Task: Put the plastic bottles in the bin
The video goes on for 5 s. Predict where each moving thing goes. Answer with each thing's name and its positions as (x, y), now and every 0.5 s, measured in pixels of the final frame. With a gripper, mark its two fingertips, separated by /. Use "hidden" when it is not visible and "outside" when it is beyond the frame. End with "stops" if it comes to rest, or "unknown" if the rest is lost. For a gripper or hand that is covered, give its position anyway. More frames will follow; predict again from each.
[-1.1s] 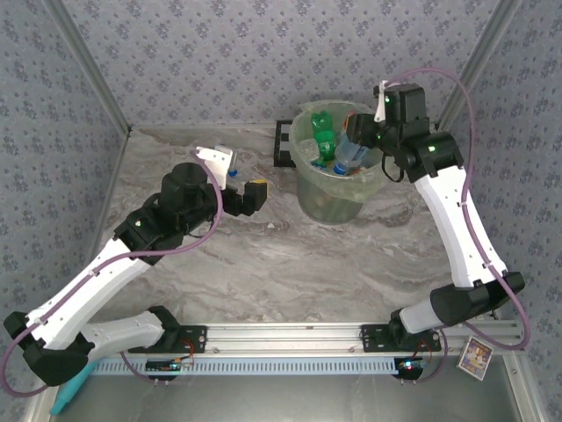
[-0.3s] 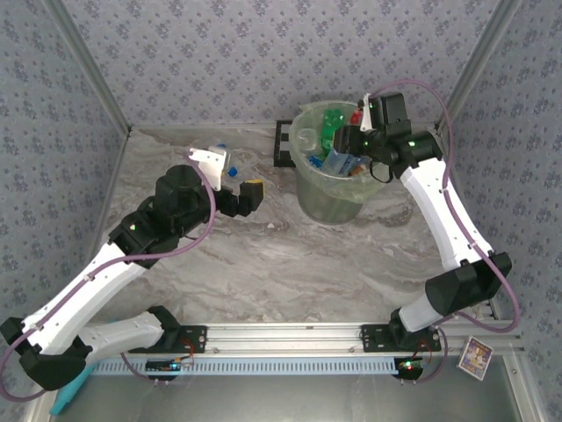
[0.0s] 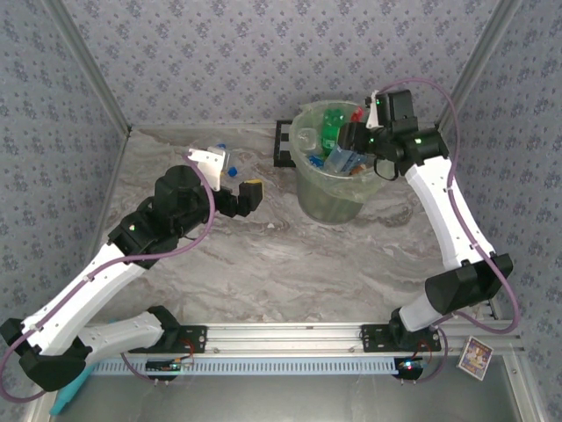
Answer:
bluish clear water bottle: (342, 154) (354, 156) stops
robot's left gripper: (218, 174)/(253, 178) (216, 174)/(250, 177) (213, 173)/(248, 175) (207, 174)/(242, 174) (192, 191)/(226, 183) (190, 197)/(215, 184) (206, 180)/(226, 168) (218, 180)/(235, 169) (219, 174)/(232, 165) (222, 171)/(228, 167) (221, 157)/(229, 154)
robot's right gripper: (345, 137)/(363, 140) (352, 128)/(383, 140) (349, 121)/(383, 129) (318, 138)/(350, 144) (323, 137)/(357, 143) (330, 132)/(366, 135) (333, 133)/(368, 134) (340, 135)/(376, 136) (342, 134)/(377, 136) (340, 134)/(375, 137) (345, 129)/(380, 133)

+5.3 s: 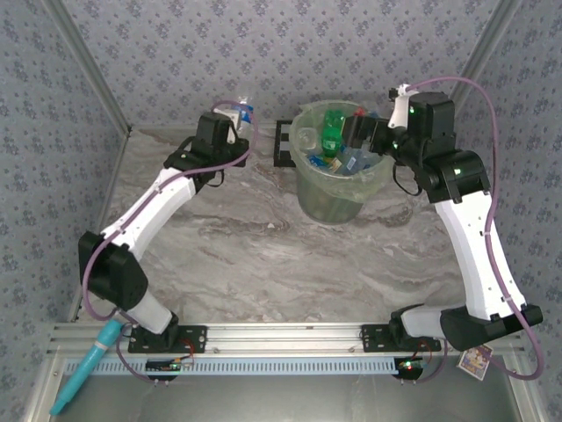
clear Pepsi bottle with blue label: (243, 118) (293, 111) (332, 113) (342, 124) (339, 140) (336, 150) stops
robot's left gripper: (229, 144)/(238, 144) (270, 135)/(280, 139) (307, 137)/(317, 142) (315, 143)/(324, 147) (308, 139)/(333, 151) (302, 134)/(335, 149) (232, 132)/(269, 132) (150, 196)/(185, 184) (137, 228)/(167, 214) (151, 206)/(181, 198) (155, 209)/(184, 201)
robot's right gripper: (349, 124)/(384, 129) (361, 125)/(396, 130) (378, 129)/(413, 138) (386, 130)/(420, 140) (385, 129)/(419, 140) (382, 127)/(415, 137) (382, 148)/(414, 159) (400, 200)/(434, 214) (395, 219)/(427, 230) (384, 202)/(415, 208) (379, 200)/(409, 203)

